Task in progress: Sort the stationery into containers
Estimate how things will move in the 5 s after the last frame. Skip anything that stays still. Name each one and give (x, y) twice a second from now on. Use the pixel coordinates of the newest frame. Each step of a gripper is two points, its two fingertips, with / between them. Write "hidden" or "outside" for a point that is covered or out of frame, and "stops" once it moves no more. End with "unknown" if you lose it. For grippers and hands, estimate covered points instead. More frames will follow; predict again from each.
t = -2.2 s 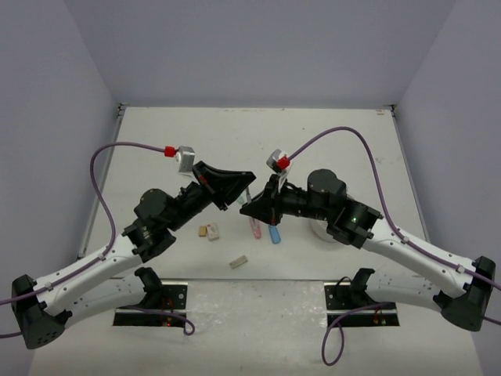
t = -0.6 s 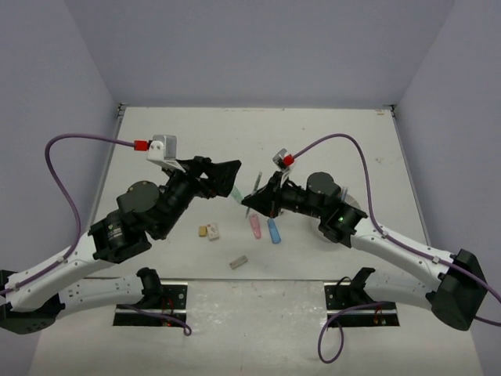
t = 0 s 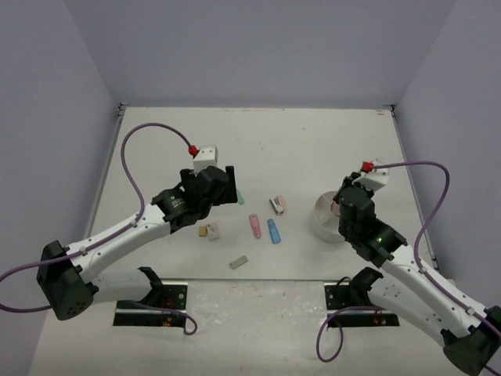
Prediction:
blue correction tape: (274, 231) (274, 231) (274, 231) (274, 231) (274, 231) (274, 231) (274, 231) (275, 223) (278, 212) (285, 201) (299, 186)
robot's left gripper: (202, 189)/(231, 187) (202, 190)/(231, 188) (202, 191)/(231, 189) (194, 193)/(223, 191) (188, 196)/(217, 192) (192, 195)/(222, 192) (195, 198)/(224, 196) (239, 201)/(262, 201) (276, 200)/(282, 200) (288, 195)/(289, 195) (302, 179)/(303, 179)
robot's right gripper: (347, 178)/(349, 179) (347, 190)/(349, 190) (332, 192)/(354, 198) (300, 176)/(324, 174) (266, 209)/(284, 203) (271, 235)/(283, 230) (270, 237)/(274, 235) (271, 222)/(276, 219) (279, 219)/(283, 216) (274, 221)/(296, 209) (322, 212)/(352, 215)

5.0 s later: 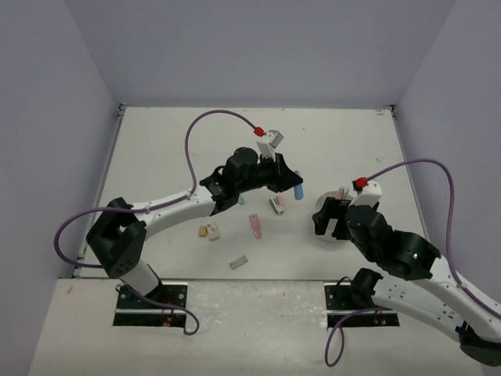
blue correction tape: (297, 185) (319, 196) (322, 204) (324, 208) hidden hidden hidden hidden hidden (323, 208) (323, 208)
pink correction tape: (255, 226) (255, 226) (255, 226) (255, 226) (255, 226) (258, 224) (266, 220) (274, 216) (290, 206) (311, 192) (320, 196)
robot's left gripper: (300, 179)/(301, 180) (320, 189)/(321, 189) (317, 189)/(328, 192) (281, 172)/(306, 172) (199, 174)/(225, 165) (189, 181)/(216, 174) (202, 189)/(228, 184) (255, 197)/(270, 195) (283, 204)/(284, 204) (309, 185)/(311, 185) (321, 186)/(324, 187)
robot's right gripper: (314, 215)/(343, 216) (346, 210)/(376, 217) (340, 211)/(371, 217) (315, 214)/(344, 213) (260, 217)/(280, 212) (252, 230)/(266, 226) (257, 229)/(259, 229) (270, 217)/(274, 216) (279, 215)/(287, 213) (306, 218)/(335, 218) (340, 216)/(369, 222)

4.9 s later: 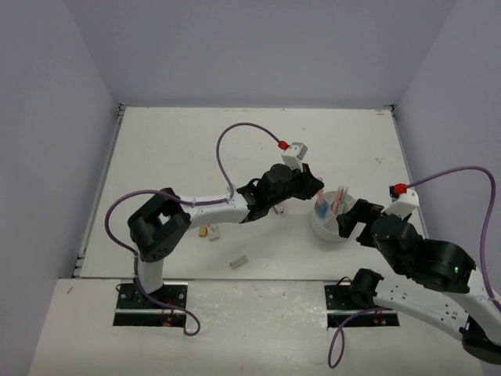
pink correction tape: (320, 192) (318, 211) stops
green correction tape: (236, 194) (236, 194) (236, 194) (236, 194) (234, 196) (247, 198) (304, 190) (319, 191) (322, 193) (322, 200) (321, 205)
robot's left gripper: (320, 184)/(322, 184) (311, 186)/(332, 192) (240, 166)/(265, 156) (218, 192)/(234, 186) (226, 190)/(231, 188) (242, 188)/(247, 186) (308, 177)/(311, 181) (324, 181)/(327, 185) (322, 178)/(325, 181) (322, 186)/(326, 189) (320, 192)/(326, 196)
robot's right gripper: (339, 216)/(369, 222) (338, 216)/(368, 222) (327, 214)/(357, 217) (317, 216)/(347, 217) (318, 217)/(348, 217) (322, 216)/(351, 217) stops

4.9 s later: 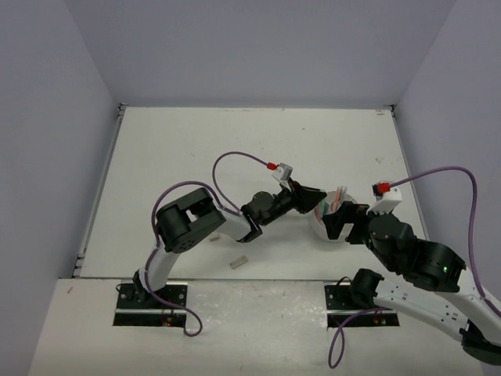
long grey eraser: (238, 262) (238, 262) (238, 262) (238, 262) hidden hidden hidden hidden (276, 229) (279, 226) (283, 220)
robot's left gripper: (321, 191)/(325, 193) (309, 193)/(324, 202) (251, 150)/(277, 145) (169, 190)/(196, 179) (158, 196)/(188, 190) (159, 197)/(189, 194) (160, 197)/(190, 194) (204, 203)/(225, 201) (262, 221)/(273, 222) (274, 220)/(278, 221) (279, 215)/(281, 215)
robot's right gripper: (324, 216)/(353, 216) (324, 216)/(353, 216) (306, 213)/(336, 210) (258, 237)/(279, 227) (239, 265)/(248, 240) (242, 271)/(241, 247) (237, 257)/(237, 256) (262, 237)/(262, 235) (274, 227)/(275, 225) (276, 226)/(277, 224) (272, 232)/(292, 208)

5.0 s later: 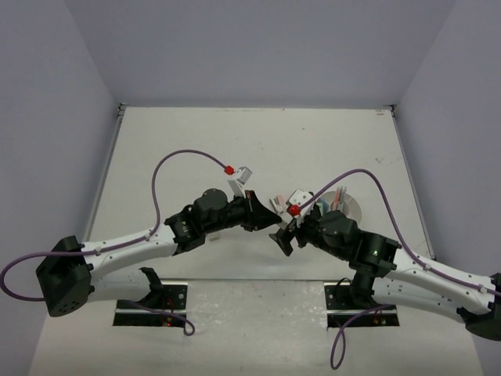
long grey eraser: (280, 223) (315, 180) (330, 180) hidden hidden hidden hidden hidden hidden hidden hidden
robot's left gripper: (279, 217)/(280, 217) (314, 167)/(316, 167) (334, 174)/(335, 175) (336, 186)/(337, 187) (318, 177)/(334, 188) (199, 157)/(227, 146) (122, 190)/(149, 173) (131, 202)/(162, 190) (131, 202)/(162, 190) (134, 201)/(165, 190) (136, 200)/(167, 190)
robot's right gripper: (271, 233)/(290, 209) (320, 206)/(349, 206) (339, 205)/(367, 207) (338, 206)/(366, 207) (337, 205)/(365, 205) (269, 215)/(290, 202) (181, 241)/(200, 232) (191, 247)/(211, 241) (194, 236)/(213, 232) (198, 232)/(208, 229) (208, 233)/(212, 232)

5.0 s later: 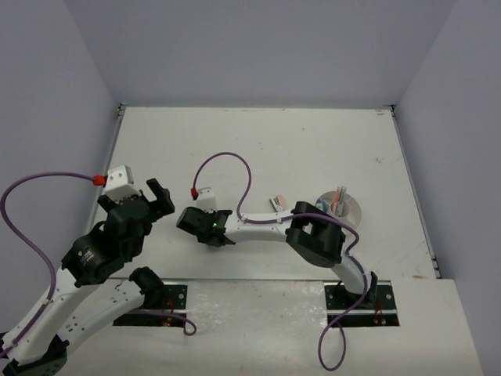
small yellow eraser: hidden (251, 223) (276, 216) (292, 213) (287, 217) (293, 217) (296, 216) (308, 167) (329, 172) hidden hidden
robot's left gripper: (135, 200)/(166, 190) (209, 193)/(231, 191) (275, 206)/(289, 209) (273, 204)/(288, 206) (283, 196)/(292, 199) (291, 209)/(299, 212) (296, 211)/(298, 212) (308, 161)/(310, 161) (333, 168)/(335, 169) (341, 184)/(342, 185) (334, 186)/(340, 192)
robot's right gripper: (205, 232)/(210, 231) (258, 222)/(262, 220) (292, 215)/(296, 213) (291, 215)/(295, 212) (285, 222)/(289, 219) (290, 218)/(294, 215) (293, 216)/(297, 213) (306, 219)/(335, 214) (341, 214)/(369, 219) stops

